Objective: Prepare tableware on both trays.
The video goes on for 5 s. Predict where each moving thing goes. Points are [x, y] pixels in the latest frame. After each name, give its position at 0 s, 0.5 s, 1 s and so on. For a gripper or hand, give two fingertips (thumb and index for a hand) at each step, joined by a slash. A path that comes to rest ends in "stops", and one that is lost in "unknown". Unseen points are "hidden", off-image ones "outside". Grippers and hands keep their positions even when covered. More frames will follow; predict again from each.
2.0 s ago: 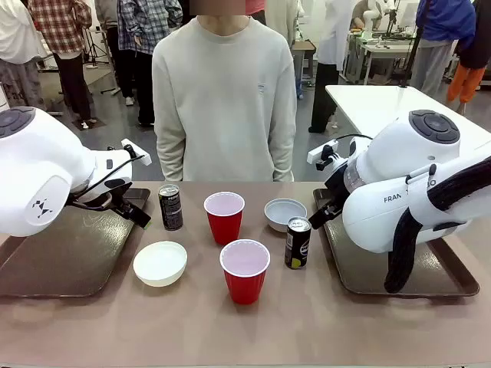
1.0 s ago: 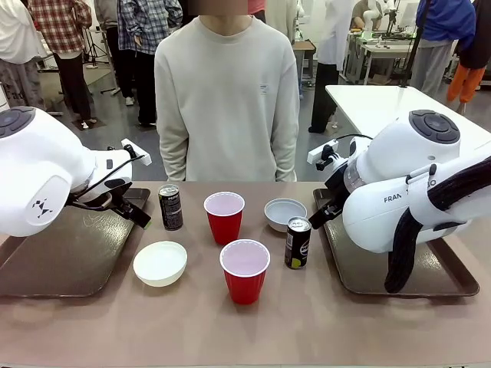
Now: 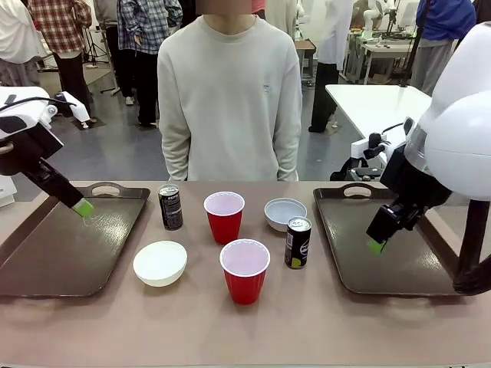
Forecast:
black soda can: [298, 243] [298, 243] [298, 243] [298, 243] [298, 243] [298, 243] [298, 243] [281, 194] [250, 114] [234, 98] [310, 146]
hand on the right: outside outside outside outside outside [269, 158]/[266, 173] [279, 219]/[303, 233] [275, 188]/[284, 198] [256, 112]/[238, 119] [243, 94]/[220, 103] [313, 141]/[312, 143]
robot's left gripper: [89, 213]/[68, 194] [97, 214]/[80, 203] [43, 189]/[53, 207] [5, 191]/[10, 213] outside/[0, 208] [2, 193]/[2, 211] [2, 193]/[2, 211] [3, 193]/[2, 211] [70, 190]/[43, 195] [139, 237]/[106, 231] [146, 240]/[114, 235]
robot's right gripper: [405, 228]/[374, 248] [388, 236]/[365, 249] [414, 242]/[420, 226] [433, 226]/[440, 200] [431, 223]/[432, 196] stops

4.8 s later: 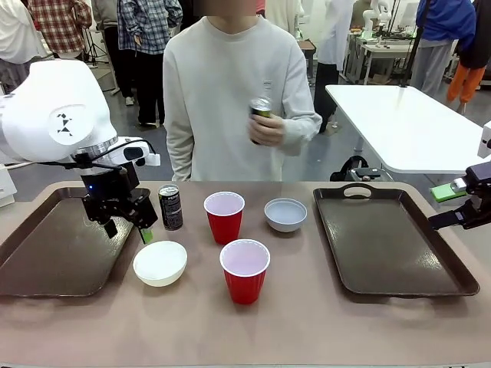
black soda can: [260, 120] [386, 184] [391, 189] stops
white bowl: [160, 264] [160, 264] [160, 264] [162, 264] [165, 264] [166, 262] [156, 245] [127, 232] [104, 228] [82, 226] [70, 227]
red plastic cup: [225, 217] [225, 217] [225, 217] [225, 217] [225, 217] [225, 217] [225, 217] [225, 217] [224, 216] [223, 215] [220, 132]
hand on the left: outside outside outside outside outside outside outside [192, 164]/[186, 169] [208, 182]/[195, 192] [228, 204]/[206, 220] [237, 138]/[225, 152]
hand on the right: [269, 113]/[252, 117] [381, 183]/[402, 182] [382, 175]/[392, 166] outside outside outside outside outside outside outside outside
robot's left gripper: [147, 241]/[115, 236] [156, 244]/[123, 239] [161, 263]/[135, 256] [153, 262]/[142, 259] [148, 261]/[146, 260] [148, 257]/[147, 257] [137, 241]/[135, 241] [109, 229]/[108, 229] [63, 228]/[62, 228] [57, 229]/[55, 230] [53, 228]/[52, 228]

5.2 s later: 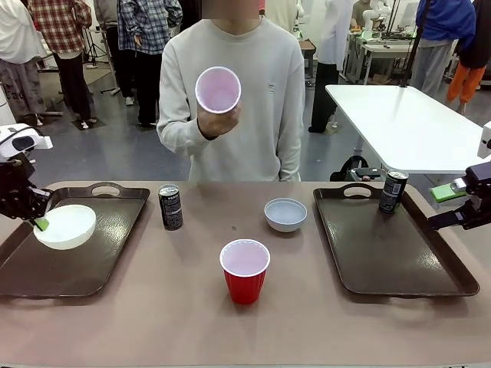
white bowl: [65, 227] [67, 242] [75, 248] stops
red plastic cup: [218, 91] [205, 104] [88, 181] [82, 194] [78, 202] stops
hand on the left: [239, 103]/[232, 114] [215, 112]/[224, 127] [105, 170]/[74, 184] [104, 192]/[70, 197] [103, 205]/[67, 205] outside outside outside outside outside outside
robot's left gripper: [44, 228]/[42, 228] [46, 244]/[44, 244] [60, 248]/[48, 249] [58, 233]/[23, 235] [40, 232]/[3, 233] [39, 232]/outside [40, 232]/[0, 234] [33, 223]/[11, 230] outside outside outside

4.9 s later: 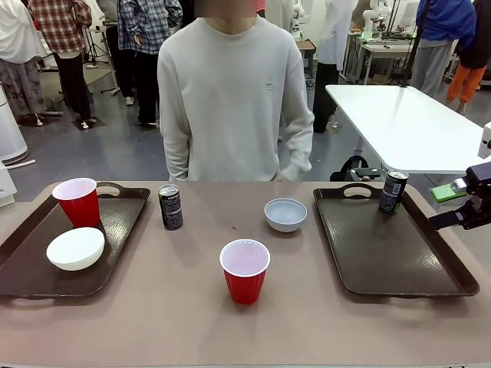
red plastic cup: [245, 271] [245, 271] [245, 271] [245, 271] [239, 258] [225, 150] [214, 65] [221, 80] [274, 125] hidden [363, 196]
hand on the right: outside [249, 166]/[254, 171] [253, 200]/[277, 205] [233, 238]/[273, 258] [230, 232]/[262, 263] [234, 141]/[227, 162] [238, 68]/[198, 81] [241, 79]/[210, 91] outside outside outside
robot's right gripper: [433, 223]/[433, 196] [426, 192]/[394, 178] [376, 197]/[336, 195] [364, 189]/[325, 189] [365, 192]/[327, 192] [342, 189]/[305, 190] [323, 195]/[289, 199] [322, 194]/[289, 198] [322, 205]/[290, 209] [346, 231]/[307, 238] [333, 226]/[297, 231]

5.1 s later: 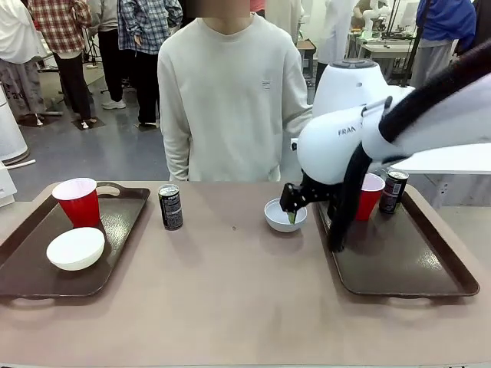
blue-gray bowl: [285, 215] [285, 215] [285, 215] [285, 215] [285, 215] [287, 213] [307, 224] [330, 230] [352, 235] [369, 238] [369, 237]
black soda can: [170, 207] [170, 207] [170, 207] [170, 207] [170, 207] [170, 207] [170, 207] [185, 173] [204, 129] [211, 103] [174, 140]
hand on the left: outside outside outside outside outside outside [179, 163]/[172, 175] [196, 141]/[190, 154] [217, 113]/[212, 127] [226, 99]/[220, 113] [189, 137]/[174, 148]
robot's right gripper: [330, 220]/[293, 224] [320, 202]/[287, 203] [316, 202]/[286, 203] [305, 214]/[297, 214] [304, 213]/[302, 214] [305, 208]/[304, 208] [324, 217]/[322, 217] [378, 234]/[377, 234] [376, 234]/[375, 234] [392, 232]/[391, 232] [400, 227]/[374, 231]

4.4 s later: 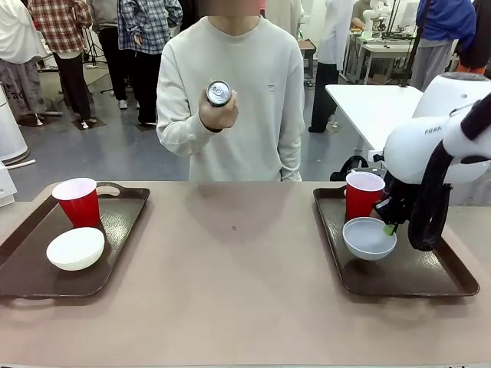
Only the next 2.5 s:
black soda can: [219, 95] [181, 133] [144, 171] [122, 193] stops
hand on the left: [234, 91]/[229, 106] [196, 130]/[183, 141] [158, 168]/[137, 176] [136, 191]/[109, 197] outside outside
robot's right gripper: [389, 233]/[388, 233] [402, 227]/[373, 232] [410, 213]/[383, 214] [439, 219]/[400, 219] [435, 221]/[398, 220] [436, 213]/[439, 200]

